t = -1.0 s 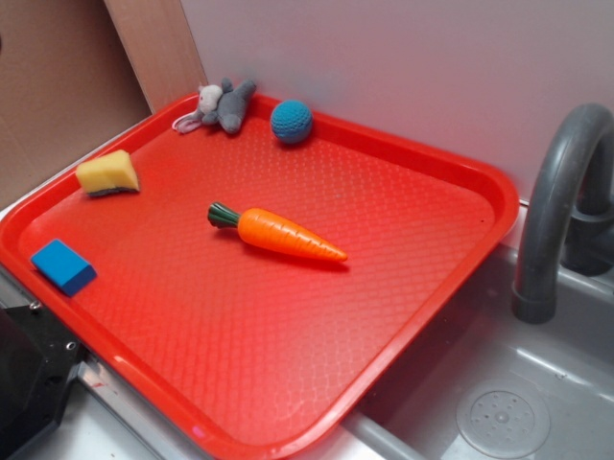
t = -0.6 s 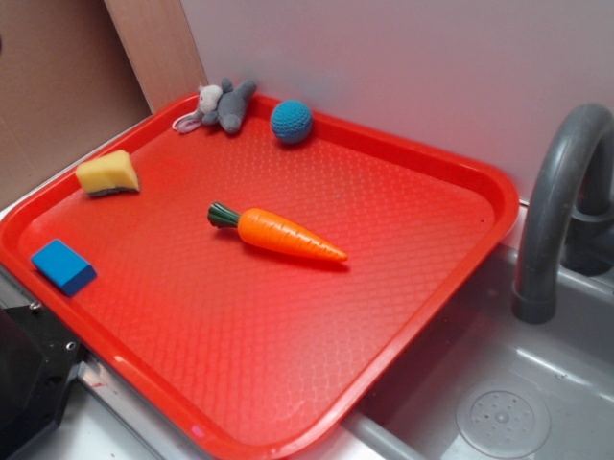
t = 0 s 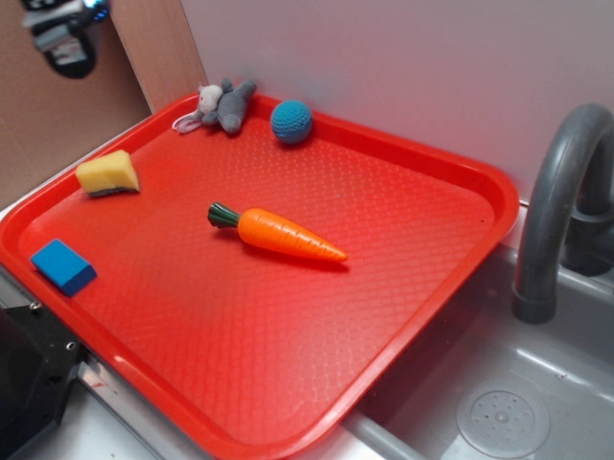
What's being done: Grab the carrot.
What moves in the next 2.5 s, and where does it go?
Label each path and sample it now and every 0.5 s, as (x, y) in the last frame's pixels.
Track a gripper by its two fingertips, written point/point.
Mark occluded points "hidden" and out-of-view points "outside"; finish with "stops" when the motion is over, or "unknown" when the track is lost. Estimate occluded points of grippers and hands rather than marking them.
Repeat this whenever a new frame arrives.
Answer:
orange toy carrot: (273, 233) (273, 233) (273, 233) (276, 233) (261, 210) (241, 182)
robot's right gripper: (103, 21)/(97, 60) (223, 47)/(179, 100) (297, 173)/(236, 209) (322, 231)/(270, 270) (326, 259)/(287, 290) (301, 229)/(265, 258)

